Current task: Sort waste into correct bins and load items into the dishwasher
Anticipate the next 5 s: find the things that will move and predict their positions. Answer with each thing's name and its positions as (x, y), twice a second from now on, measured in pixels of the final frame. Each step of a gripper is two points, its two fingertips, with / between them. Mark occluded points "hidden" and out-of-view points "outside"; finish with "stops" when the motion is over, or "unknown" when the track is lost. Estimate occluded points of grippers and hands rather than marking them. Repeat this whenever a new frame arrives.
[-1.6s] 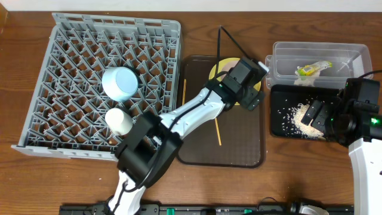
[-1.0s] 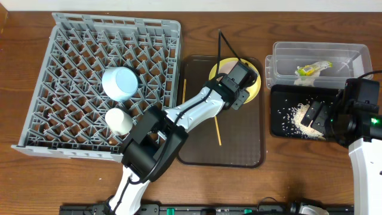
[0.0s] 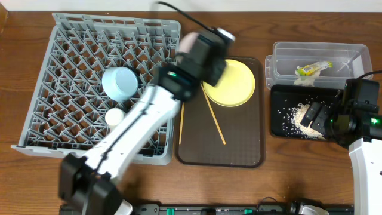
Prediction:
pink bowl: (192, 48) (166, 48) (150, 52) (146, 61) (141, 67) (140, 67) hidden (140, 67) stops
wooden chopstick: (213, 113) (213, 113) (213, 113) (213, 113) (213, 113) (213, 113) (213, 113) (213, 113) (210, 115) (201, 119) (188, 90)
left gripper: (197, 55)/(202, 60) (168, 46)/(172, 49) (149, 43)/(152, 46) (138, 45)/(140, 51) (124, 41)/(125, 50) (141, 50)/(144, 61) (185, 80)/(193, 91) (206, 109)/(221, 109) (205, 112)/(213, 111) (199, 114)/(203, 114) (186, 87)/(191, 87)

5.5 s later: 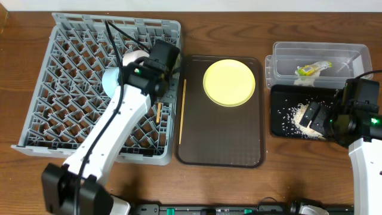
wooden chopstick: (162, 85) (166, 96) (168, 98) stops
wooden chopstick: (183, 112) (183, 112) (183, 112) (183, 112) (184, 112) (188, 112) (186, 115) (181, 88) (173, 94) (166, 99) (162, 102)
left gripper: (161, 84)/(165, 84) (163, 92)/(168, 93) (166, 89)/(177, 91) (178, 100)/(190, 101) (182, 107)/(192, 107) (186, 107)/(191, 108) (184, 110)/(189, 110) (180, 87)/(184, 88) (170, 86)/(177, 87) (160, 85)/(169, 86) (174, 89)/(183, 92)

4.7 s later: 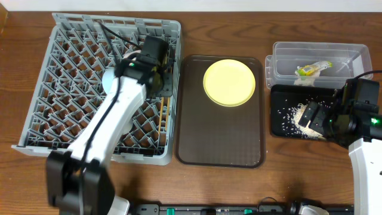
yellow plate: (229, 82) (229, 83) (229, 84) (221, 92) (207, 95) (208, 70) (161, 60) (159, 67) (156, 74) (153, 81) (153, 81)
left gripper: (156, 85)/(167, 86) (185, 92)/(195, 95) (214, 99)/(223, 105) (223, 108)/(227, 112) (218, 106)/(223, 110) (210, 79)/(215, 82) (168, 54)/(174, 57) (160, 54)/(166, 61) (152, 55)/(158, 64) (143, 55)/(150, 67) (131, 84)/(135, 106)
right gripper: (300, 124)/(310, 128) (300, 124)/(310, 128) (300, 124)/(310, 128) (300, 124)/(310, 128) (300, 124)/(310, 128) (300, 124)/(310, 128) (300, 124)/(310, 129) (300, 120)/(310, 125) (300, 116)/(310, 121) (300, 112)/(310, 117) (284, 102)/(286, 117)

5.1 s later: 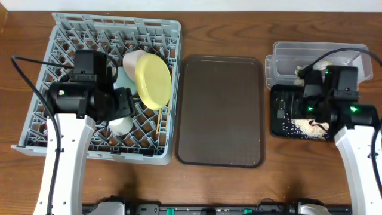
left gripper: (129, 90)/(133, 113) (113, 119)/(126, 134) (99, 141)/(124, 141) (99, 141)/(125, 141) (99, 141)/(125, 141) (99, 141)/(125, 141) (99, 141)/(125, 141) (99, 141)/(125, 141) (100, 139)/(126, 139) (102, 131)/(132, 130) (105, 122)/(138, 121)
right gripper: (281, 100)/(281, 117) (285, 115)/(297, 125) (287, 126)/(318, 125) (286, 131)/(317, 130) (288, 133)/(323, 130) (280, 127)/(317, 122) (275, 124)/(310, 119) stops

